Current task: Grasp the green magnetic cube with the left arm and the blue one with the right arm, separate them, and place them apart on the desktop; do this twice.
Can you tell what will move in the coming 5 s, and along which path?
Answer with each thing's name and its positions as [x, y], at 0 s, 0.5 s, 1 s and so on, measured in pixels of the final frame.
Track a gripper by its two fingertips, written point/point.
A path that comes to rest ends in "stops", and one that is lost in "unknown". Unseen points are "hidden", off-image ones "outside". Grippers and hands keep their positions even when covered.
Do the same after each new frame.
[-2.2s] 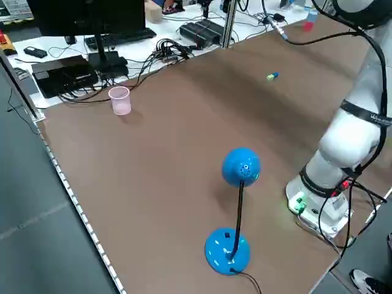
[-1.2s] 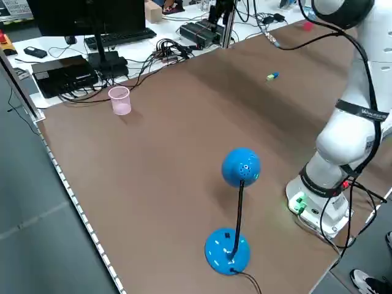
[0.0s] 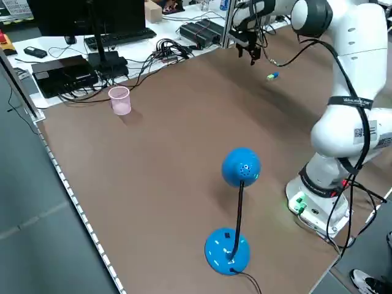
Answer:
green magnetic cube: [269, 78] [269, 78] [269, 78] [269, 78] [269, 78] hidden hidden hidden hidden hidden [256, 76]
left gripper: [240, 57]/[252, 65] [248, 63]/[259, 70] [256, 68]/[266, 76] [262, 73]/[271, 80] [264, 77]/[271, 82] [265, 78]/[270, 82] [265, 79]/[270, 82] [266, 79]/[269, 82] [264, 79]/[267, 81] [261, 78]/[264, 80] [254, 76]/[257, 78]
right gripper: outside outside outside [293, 61]/[299, 64] [284, 66]/[290, 71] [279, 70]/[285, 75] [276, 73]/[281, 76] [274, 73]/[279, 77] stops

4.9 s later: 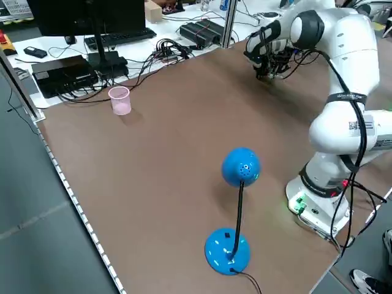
green magnetic cube: [260, 78] [240, 71] [235, 71] [234, 74] stops
left gripper: [258, 77]/[261, 80] [237, 70]/[240, 72] [238, 64]/[245, 70] [244, 60]/[255, 68] [252, 64]/[264, 73] [261, 70]/[273, 78] [264, 72]/[275, 80] [265, 74]/[275, 81] [266, 76]/[275, 82] stops

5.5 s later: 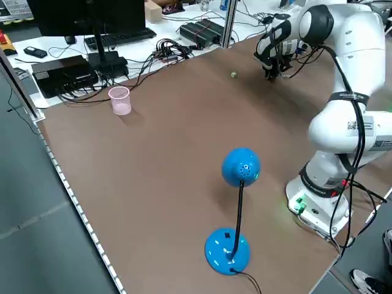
left gripper: [267, 78]/[271, 82] [276, 86]/[281, 90] [286, 94]/[290, 97] [299, 103]/[303, 106] [318, 113]/[323, 115] [279, 84]/[288, 85] [263, 73]/[274, 74] [262, 73]/[273, 77] [262, 73]/[273, 80] [264, 74]/[273, 80] [265, 75]/[275, 81]
right gripper: [274, 73]/[277, 77] [273, 69]/[279, 74] [272, 65]/[281, 71] [272, 64]/[282, 71] [272, 67]/[282, 73] [271, 69]/[280, 75] stops

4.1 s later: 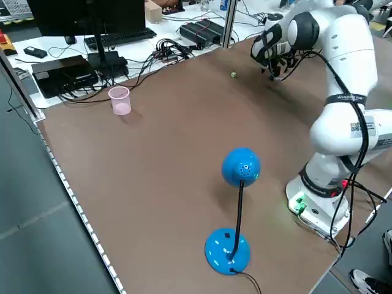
left gripper: [262, 73]/[273, 80] [264, 74]/[274, 80] [266, 75]/[275, 81] [267, 75]/[276, 81] [269, 76]/[276, 81] stops

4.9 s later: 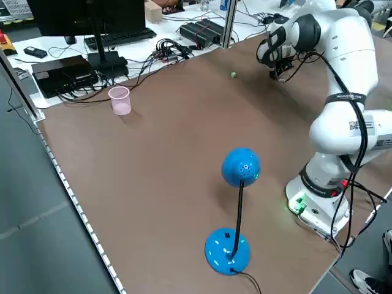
left gripper: [271, 77]/[275, 80] [273, 76]/[277, 79] [276, 75]/[280, 78] [282, 71]/[288, 74] [288, 68]/[296, 70] [278, 52]/[286, 57] [241, 19]/[249, 30] [235, 16]/[245, 21] [228, 13]/[241, 13] [223, 11]/[237, 7] [221, 13]/[237, 9]
right gripper: [274, 73]/[278, 77] [277, 71]/[281, 75] [279, 70]/[283, 73] [294, 70]/[298, 74] [309, 71]/[313, 74] [325, 76]/[328, 79] [340, 88]/[344, 91] [321, 82]/[327, 82] [303, 76]/[311, 74] [288, 72]/[297, 68] [290, 74]/[297, 71]

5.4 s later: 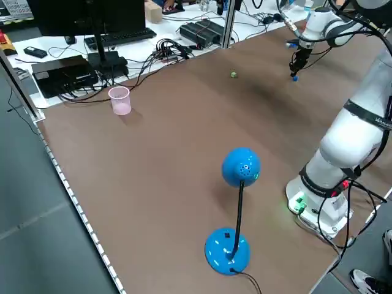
blue magnetic cube: [295, 78] [295, 78] [295, 78] [293, 75] [289, 68] [286, 62] [277, 51] [268, 42] [260, 47] [252, 53] [252, 53]
right gripper: [292, 76]/[296, 74] [291, 76]/[297, 75] [291, 77]/[298, 76] [289, 74]/[296, 73] [287, 68]/[292, 68] [285, 62]/[288, 63] [276, 51]/[279, 52] [268, 39]/[270, 41] [266, 32]/[269, 36] [263, 24]/[268, 30] [285, 13]/[291, 12]

